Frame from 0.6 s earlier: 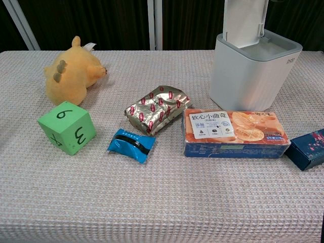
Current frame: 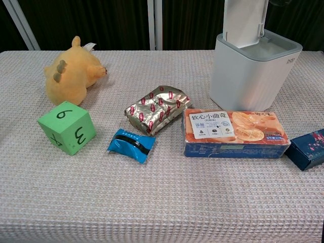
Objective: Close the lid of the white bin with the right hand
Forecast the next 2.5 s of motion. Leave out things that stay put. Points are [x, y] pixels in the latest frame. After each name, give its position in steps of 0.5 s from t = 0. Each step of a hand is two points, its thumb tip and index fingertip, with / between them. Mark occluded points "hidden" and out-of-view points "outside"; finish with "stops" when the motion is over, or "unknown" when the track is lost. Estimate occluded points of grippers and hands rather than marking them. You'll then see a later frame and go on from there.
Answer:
white bin lid: [245, 17] [248, 18] [257, 27] [262, 40] [260, 43] [259, 43]
black robot hand: [278, 4]/[256, 0] [280, 7]/[256, 0] [295, 13]/[267, 14] [307, 28]/[275, 40] [305, 38]/[274, 47] outside

